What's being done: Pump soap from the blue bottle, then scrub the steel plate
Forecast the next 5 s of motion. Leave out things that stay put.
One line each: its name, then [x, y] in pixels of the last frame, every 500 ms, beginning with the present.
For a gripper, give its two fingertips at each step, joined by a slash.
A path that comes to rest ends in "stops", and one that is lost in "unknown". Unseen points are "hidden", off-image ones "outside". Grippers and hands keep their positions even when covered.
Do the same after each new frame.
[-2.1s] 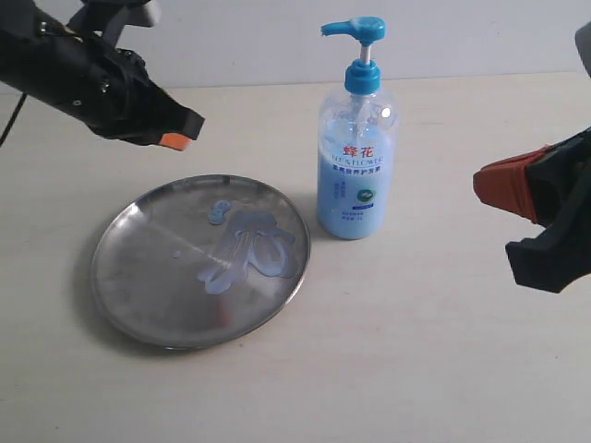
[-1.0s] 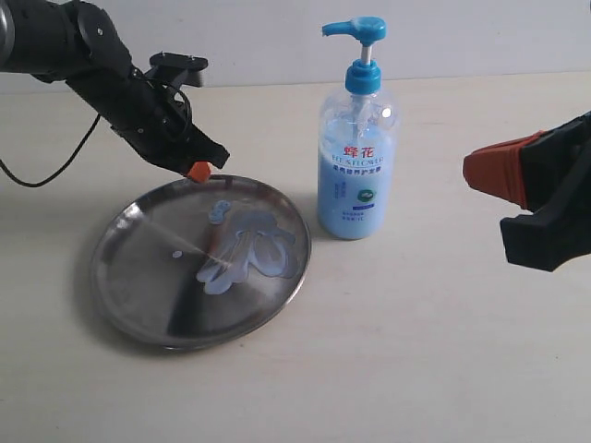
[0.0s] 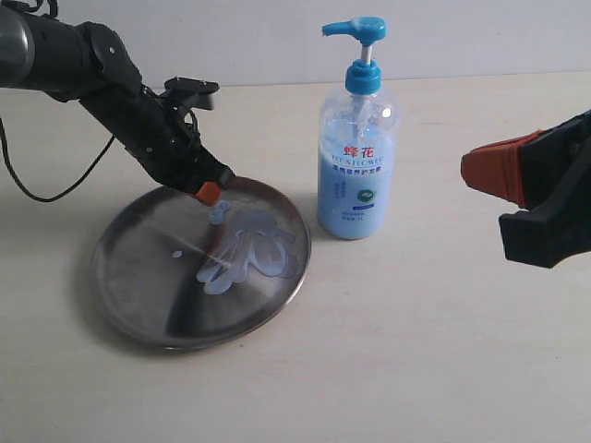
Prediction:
left gripper: [209, 203]/[213, 199] [211, 209]/[216, 207] [213, 216]/[218, 213] [214, 225]/[219, 221] [214, 225]/[219, 222] [213, 219]/[218, 216] [211, 211]/[216, 208] [213, 222]/[218, 219] [217, 233]/[223, 230] [216, 210]/[221, 207] [213, 222]/[218, 219]
right gripper: [462, 172]/[464, 162] [460, 172]/[462, 162] [458, 172]/[461, 162] [457, 172]/[460, 162] [457, 169]/[459, 159] [456, 162]/[458, 152] [455, 155]/[457, 145] [453, 155]/[455, 145] [453, 156]/[455, 146] stops

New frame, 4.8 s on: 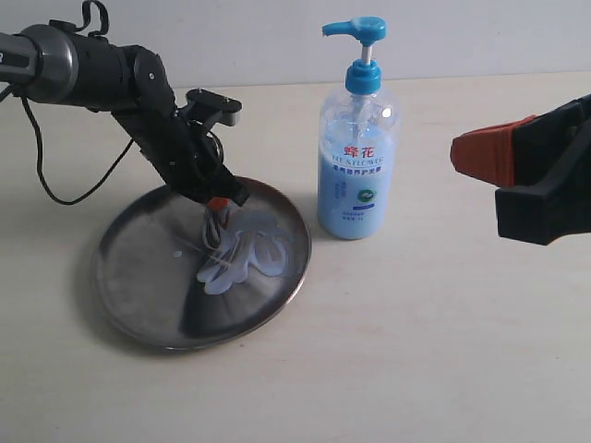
left gripper: [215, 209]/[221, 207] [209, 241]/[214, 237] [222, 188]/[226, 186] [213, 213]/[219, 210] [209, 263]/[215, 258] [221, 228]/[226, 224] [223, 221]/[228, 218] [224, 214]/[229, 211] [222, 209]/[227, 206] [220, 204]/[225, 201] [217, 207]/[221, 204]
right gripper: [451, 157]/[453, 147] [452, 163]/[454, 152] [471, 151]/[474, 139] [472, 150]/[475, 138] [472, 154]/[475, 142] stops

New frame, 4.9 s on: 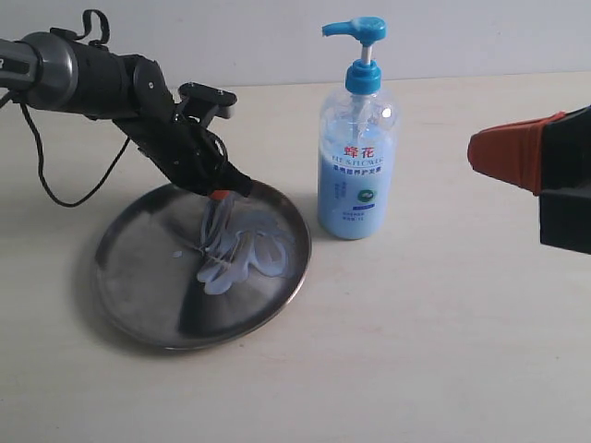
left gripper: [218, 199]/[223, 197] [211, 240]/[217, 236] [209, 279]/[215, 275] [217, 203]/[222, 201] [217, 222]/[222, 220] [216, 241]/[222, 238] [217, 246]/[222, 244] [217, 212]/[221, 210] [211, 248]/[216, 246] [214, 281]/[221, 278] [216, 263]/[222, 261]
right gripper: [468, 155]/[471, 143] [468, 155]/[471, 143] [466, 157]/[469, 145] [459, 160]/[462, 147] [458, 163]/[461, 150] [457, 167]/[460, 154] [456, 169]/[459, 156] [456, 164]/[459, 151] [457, 167]/[460, 154] [458, 171]/[461, 159] [457, 173]/[459, 160]

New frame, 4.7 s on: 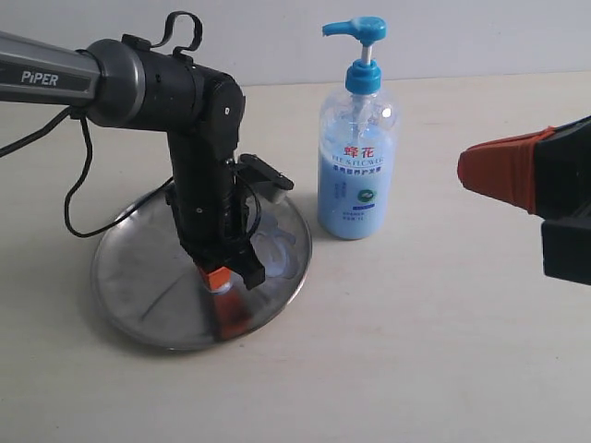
left gripper: [217, 289]/[223, 286] [215, 246]/[220, 244] [212, 204]/[217, 202] [217, 222]/[222, 220] [222, 241]/[227, 238] [224, 250]/[229, 247] [217, 222]/[222, 220] [215, 233]/[221, 231] [239, 275]/[245, 272] [235, 239]/[240, 237] [229, 212]/[234, 210]

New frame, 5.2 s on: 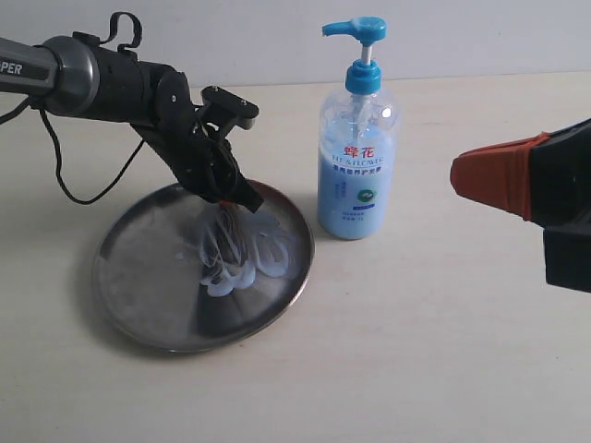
left gripper: [226, 208]/[231, 206] [234, 249]/[240, 246] [242, 277]/[248, 274] [243, 249]/[248, 247] [223, 221]/[228, 219] [235, 246]/[241, 244] [227, 280]/[234, 276] [202, 244]/[207, 241] [176, 209]/[181, 206] [119, 182]/[123, 175] outside
right gripper: [451, 179]/[453, 166] [451, 179]/[454, 166] [452, 179]/[454, 166] [452, 179]/[454, 166] [452, 179]/[454, 166] [452, 179]/[455, 166] [453, 179]/[456, 166] [455, 181]/[458, 168] [458, 182]/[461, 169] [464, 185]/[467, 173] [468, 187]/[471, 175]

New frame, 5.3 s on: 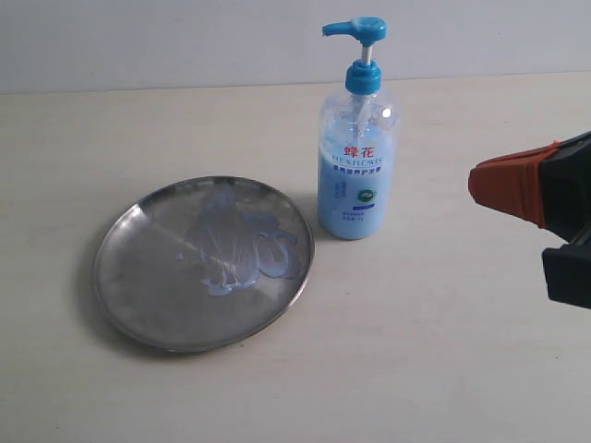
right gripper: [469, 187]/[472, 175] [536, 153]/[538, 140] outside outside outside outside outside outside outside outside outside

